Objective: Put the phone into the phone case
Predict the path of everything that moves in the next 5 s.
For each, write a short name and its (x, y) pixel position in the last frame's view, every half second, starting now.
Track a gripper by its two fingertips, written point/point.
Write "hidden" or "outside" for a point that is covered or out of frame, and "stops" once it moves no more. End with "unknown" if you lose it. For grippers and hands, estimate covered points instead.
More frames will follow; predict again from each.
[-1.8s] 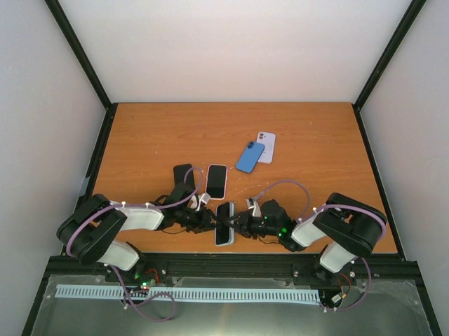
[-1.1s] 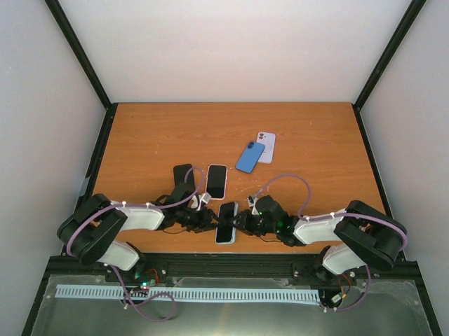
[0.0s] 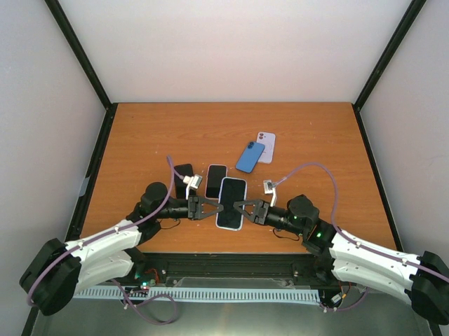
phone in light blue case: (232, 204) (233, 193) (236, 191) (236, 199) (236, 213) (238, 215) (238, 212) (240, 206) (245, 211) (248, 211) (251, 203)
robot's left gripper: (223, 208)/(223, 207) (225, 199)/(225, 199) (226, 194)/(226, 194) (226, 201)/(227, 202) (226, 215)/(227, 216) (228, 214)/(228, 215) (229, 213)/(229, 213) (229, 207)/(230, 207) (227, 200)/(231, 201) (210, 192)/(226, 193) (202, 190)/(220, 192)
robot's right gripper: (234, 204)/(237, 205) (232, 207)/(236, 209) (237, 209)/(237, 210) (239, 205)/(245, 207) (243, 198)/(250, 198) (254, 196)/(255, 196) (252, 197)/(256, 198) (247, 201)/(248, 202) (250, 204)/(251, 204) (255, 205)/(257, 205) (254, 198)/(255, 199)

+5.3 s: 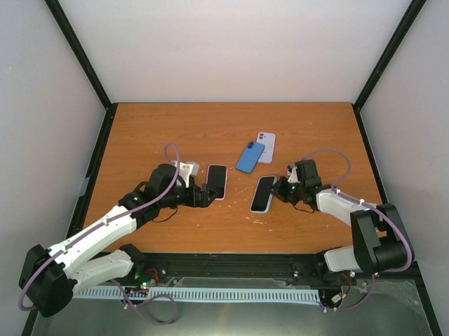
phone in light blue case: (264, 194) (277, 188) (281, 189) stops
blue phone: (250, 157) (250, 157) (250, 157) (250, 157) (249, 156) (247, 154) (245, 161) (231, 162) (219, 166) (216, 170) (208, 171)
robot's left gripper: (201, 189)/(219, 192) (200, 189)/(219, 192) (194, 186)/(215, 188) (192, 190)/(212, 191) (192, 192)/(212, 193) (197, 194)/(216, 194) (200, 189)/(212, 184) (207, 180)/(211, 177) (208, 178)/(209, 178) (207, 180)/(208, 180) (200, 179)/(201, 178)
robot's right gripper: (269, 190)/(270, 191) (285, 182)/(289, 184) (289, 168)/(300, 174) (261, 162)/(268, 168) (248, 164)/(254, 170) (247, 164)/(248, 165) (247, 169)/(248, 170) (235, 170)/(236, 170) (226, 178)/(226, 179) (226, 178)/(227, 179) (235, 160)/(251, 165)

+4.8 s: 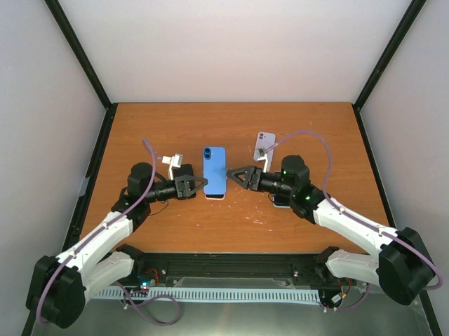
blue phone: (215, 171) (201, 171) (193, 173) (193, 174) (193, 176) (194, 176) (194, 176) (194, 176) (195, 176) stops
lavender phone case: (265, 148) hidden hidden hidden hidden (270, 141) (276, 144) (274, 151) (274, 152) (273, 152) (270, 154)
robot's left gripper: (206, 181)/(206, 181) (194, 181)/(195, 181) (186, 184)/(187, 183) (186, 185)/(187, 185) (186, 186)/(187, 185) (187, 186)/(188, 186) (187, 186)/(188, 185) (187, 186)/(188, 185) stops
robot's right gripper: (228, 173)/(234, 175) (242, 150)/(265, 156) (249, 157)/(271, 158) (254, 157)/(274, 158) (258, 154)/(274, 157) (264, 151)/(273, 155) (283, 154)/(288, 159) (294, 162)/(300, 167) (294, 148)/(302, 150) (281, 145)/(290, 145) (274, 153)/(280, 152)

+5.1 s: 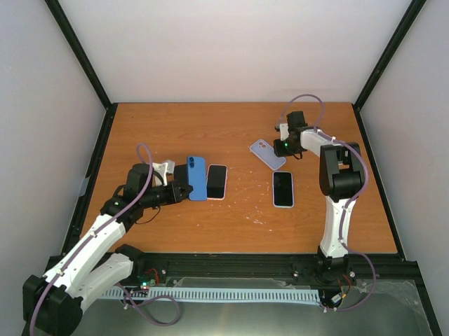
blue phone: (197, 178) (196, 178) (197, 180) (200, 184) (210, 193) (221, 200) (231, 201) (232, 201) (236, 203) (240, 206) (241, 208)
lavender phone case: (268, 155) (262, 155) (253, 181) (244, 204) (241, 207) stops
robot's left gripper: (190, 188)/(191, 188) (188, 188)/(189, 188) (187, 187)/(188, 187) (193, 193)/(194, 192) (205, 202)/(206, 202) (215, 207)/(216, 207) (224, 206)/(226, 206) (226, 208)/(227, 208) (236, 205)/(243, 205) (231, 201)/(239, 200) (222, 205)/(230, 204)
robot's right gripper: (274, 154)/(277, 153) (269, 158)/(269, 158) (258, 181)/(258, 181) (252, 211)/(253, 211) (247, 208)/(255, 210) (243, 206)/(245, 207) (240, 205)/(240, 205) (238, 208)/(238, 208) (237, 208)/(237, 208) (247, 209)/(248, 210) (254, 208)/(256, 209)

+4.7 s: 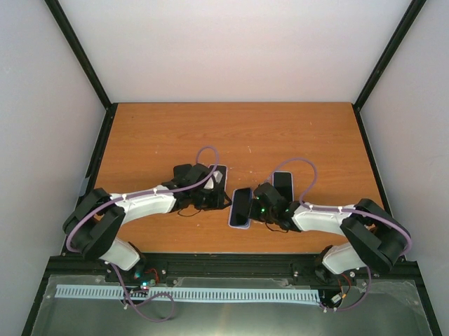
blue phone: (241, 207) (241, 208) (238, 208) (236, 207) (236, 207) (238, 209) (239, 210) (240, 212) (240, 212) (236, 211) (232, 208)
robot's left gripper: (223, 203)/(231, 202) (224, 206)/(232, 205) (229, 208)/(234, 208) (229, 207)/(235, 207) (223, 208)/(231, 207) (229, 214)/(234, 214) (230, 216)/(235, 215) (225, 214)/(231, 213) stops
robot's right gripper: (248, 209)/(248, 209) (256, 209)/(258, 210) (250, 210)/(251, 210) (248, 208)/(249, 208) (249, 211)/(249, 211) (249, 209)/(250, 209) (250, 211)/(250, 211) (251, 207)/(257, 208) (239, 209)/(252, 212) (234, 208)/(246, 213) (231, 201)/(239, 207)

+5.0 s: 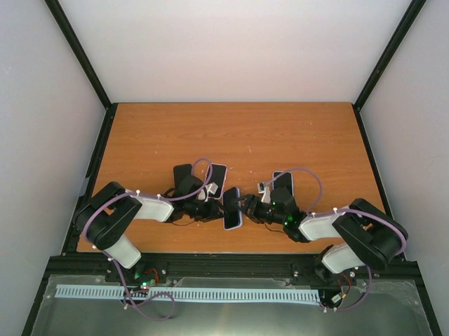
blue phone: (232, 208) (230, 209) (230, 209) (235, 205) (232, 194) (232, 197) (232, 196) (232, 197) (232, 207) (230, 214) (233, 211)
lavender phone case: (233, 209) (231, 209) (231, 209) (235, 205) (232, 194) (232, 197) (232, 196) (232, 197) (232, 207) (230, 214) (233, 211)
robot's left gripper: (224, 216)/(229, 214) (222, 216)/(228, 214) (222, 216)/(228, 214) (221, 211)/(229, 209) (223, 200)/(228, 199) (226, 200)/(226, 200) (226, 199)/(227, 199) (226, 200)/(226, 200) (224, 209)/(225, 210) (224, 216)/(223, 216) (226, 211)/(226, 211)
robot's right gripper: (231, 202)/(238, 208) (233, 211)/(234, 212) (233, 210)/(236, 212) (239, 208)/(240, 209) (240, 199)/(240, 199) (239, 202)/(240, 203) (239, 211)/(240, 211) (239, 212)/(239, 212) (244, 201)/(247, 201) (241, 198)/(244, 197) (247, 194)/(247, 194)

